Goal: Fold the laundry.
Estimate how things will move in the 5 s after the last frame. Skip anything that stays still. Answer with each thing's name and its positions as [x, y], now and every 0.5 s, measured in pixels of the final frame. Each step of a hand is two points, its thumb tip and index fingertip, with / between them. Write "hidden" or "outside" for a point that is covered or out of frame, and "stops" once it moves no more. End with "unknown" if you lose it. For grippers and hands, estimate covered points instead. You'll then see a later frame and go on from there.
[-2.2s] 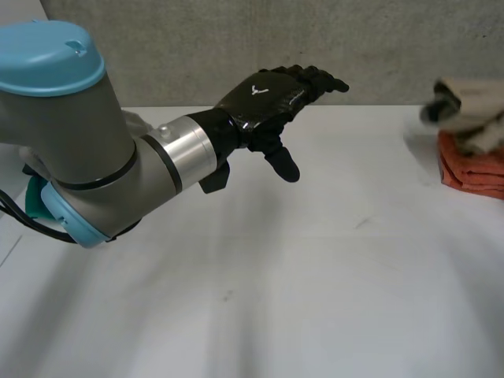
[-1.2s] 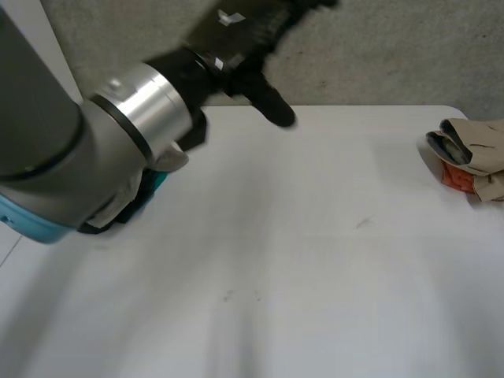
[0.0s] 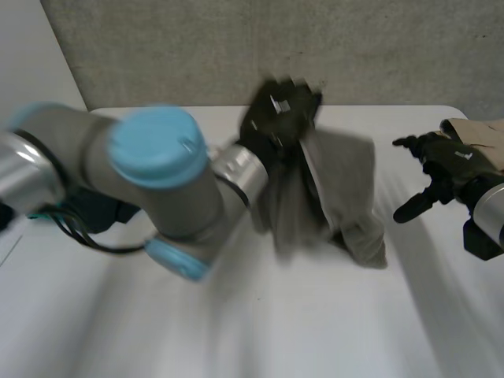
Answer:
grey towel: [321, 197] [325, 205] [328, 213] [328, 217] [315, 205] [303, 194] [281, 169] [297, 175] [343, 214] [345, 195] [337, 158]
left robot hand: [299, 150]/[317, 118] [296, 168]/[313, 138] [293, 186]/[310, 159] [284, 196]/[301, 170] [253, 172]/[269, 147] [223, 148]/[236, 124] [204, 108]/[217, 84] [171, 107]/[183, 84] [165, 170]/[179, 135] [219, 205]/[233, 160] [207, 174]/[214, 151]
right robot hand: [398, 218]/[395, 143] [387, 216]/[385, 157] [377, 213]/[375, 171] [370, 212]/[368, 182] [380, 219]/[375, 176] [390, 226]/[382, 170] [386, 208]/[379, 166] [412, 167]/[401, 143] [445, 135]/[424, 111] [441, 99]/[430, 70] [461, 53]/[464, 24]

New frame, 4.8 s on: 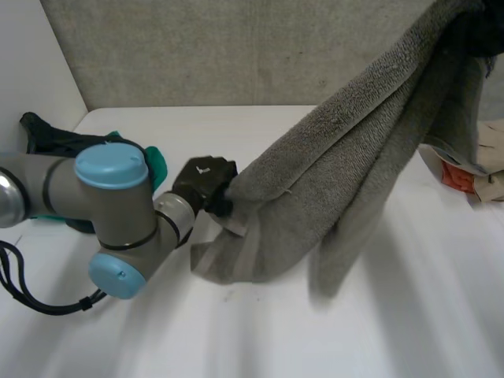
grey towel: [354, 161] [312, 153] [296, 159] [298, 174] [299, 190] [301, 189] [307, 153] [299, 130] [283, 195] [284, 205] [285, 204]
left robot hand: [227, 209]/[234, 185] [176, 122]/[184, 101] [155, 110]/[163, 90] [154, 149]/[160, 128] [153, 187]/[158, 165] [140, 187]/[147, 163] [129, 134]/[137, 111] [144, 113]/[150, 89] [158, 233]/[165, 202] [153, 251]/[167, 223] [162, 256]/[177, 228]
right robot hand: [476, 43]/[482, 12] [440, 68]/[436, 43] [422, 114]/[415, 89] [417, 175]/[411, 145] [411, 235]/[406, 201] [450, 202]/[442, 179] [502, 105]/[494, 83] [476, 87]/[470, 66] [424, 212]/[411, 187] [424, 222]/[409, 194] [424, 227]/[409, 199]

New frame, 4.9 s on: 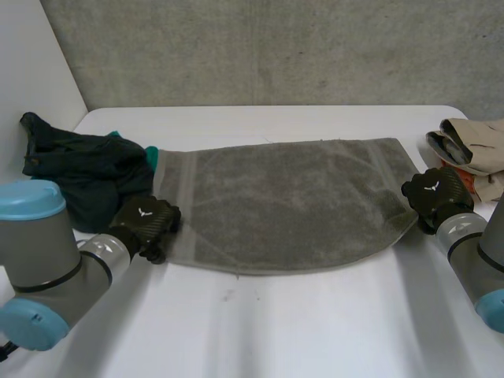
grey towel: [285, 205] [287, 203] [289, 206] [291, 209] [293, 209] [295, 209] [296, 208] [304, 198] [307, 224] [307, 126] [296, 144]
left robot hand: [161, 258]/[176, 229] [165, 248]/[180, 223] [165, 249]/[182, 222] [165, 251]/[183, 221] [170, 246]/[186, 217] [175, 235]/[190, 210] [178, 228]/[192, 202] [158, 197]/[169, 171] [107, 238]/[115, 217] [113, 139]/[121, 117] [124, 181]/[135, 158]
right robot hand: [424, 227]/[409, 198] [424, 228]/[409, 200] [426, 237]/[409, 209] [429, 246]/[409, 219] [429, 250]/[409, 223] [427, 254]/[406, 227] [425, 258]/[404, 231] [452, 241]/[430, 215] [502, 201]/[491, 173] [478, 121]/[468, 92] [457, 165]/[442, 138]

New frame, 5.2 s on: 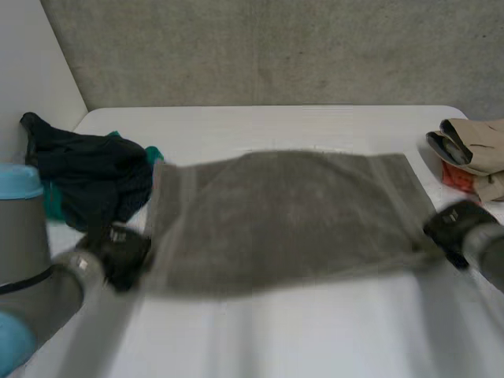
grey towel: [285, 220] [287, 232] [295, 223] [295, 223] [295, 223] [295, 223] [295, 223] [333, 227] [329, 233] [283, 233] [277, 239]
left robot hand: [132, 282]/[146, 260] [137, 220]/[150, 197] [154, 194]/[169, 132] [143, 228]/[161, 162] [142, 224]/[160, 154] [152, 231]/[170, 158] [152, 231]/[171, 158] [151, 228]/[170, 154] [146, 216]/[164, 140] [166, 204]/[187, 126] [198, 204]/[224, 125]
right robot hand: [450, 258]/[429, 232] [435, 206]/[419, 183] [425, 184]/[413, 144] [466, 239]/[446, 203] [497, 228]/[479, 185] [476, 242]/[452, 205] [454, 246]/[432, 202] outside outside [272, 255]/[250, 222] [319, 268]/[292, 223]

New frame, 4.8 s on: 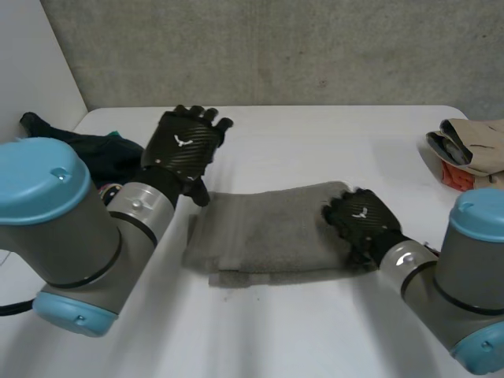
grey towel: [280, 235] [273, 246] [271, 250] [272, 250] [270, 250] [267, 250] [266, 250] [261, 239] stops
left robot hand: [203, 202]/[230, 123] [191, 207]/[214, 129] [232, 216]/[250, 140] [237, 257]/[253, 186] [243, 262]/[268, 189] [263, 237]/[305, 159] [271, 228]/[319, 148] [265, 223]/[313, 146] [259, 219]/[307, 144] stops
right robot hand: [350, 261]/[326, 213] [272, 278]/[242, 240] [292, 243]/[273, 175] [315, 255]/[291, 186] [310, 276]/[280, 213] [297, 288]/[263, 229] [290, 291]/[258, 236] [285, 260]/[262, 222] [296, 270]/[268, 227] [300, 275]/[270, 228] [299, 270]/[270, 224]

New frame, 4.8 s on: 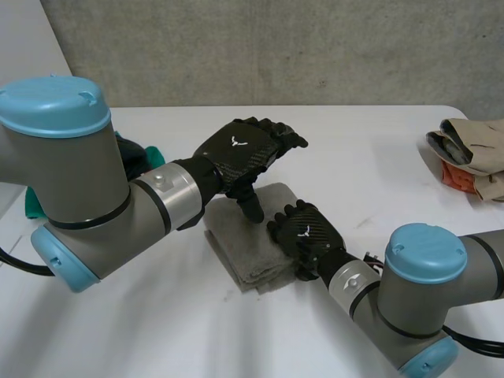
grey towel: [260, 238] [257, 234] [292, 182] [367, 110] [419, 119] [472, 128] [482, 130] stops
dark navy shorts: [90, 173] [90, 173] [90, 173] [90, 173] [90, 173] [90, 173] [164, 175] [256, 177] [268, 222] [265, 209] [262, 197]
left robot hand: [258, 219]/[306, 144] [257, 220]/[305, 146] [254, 209]/[300, 131] [231, 178]/[270, 95] [185, 147]/[210, 64] [139, 117]/[150, 34] [189, 133]/[203, 71] [264, 161]/[285, 126] [224, 161]/[265, 101] [227, 125]/[255, 79] [229, 89]/[245, 57]
right robot hand: [301, 275]/[271, 228] [296, 264]/[268, 218] [318, 200]/[298, 162] [362, 113]/[351, 75] [383, 107]/[363, 51] [403, 102]/[376, 26] [409, 145]/[380, 68] [411, 199]/[383, 127] [409, 211]/[380, 138] [402, 220]/[375, 144] [394, 230]/[370, 151]

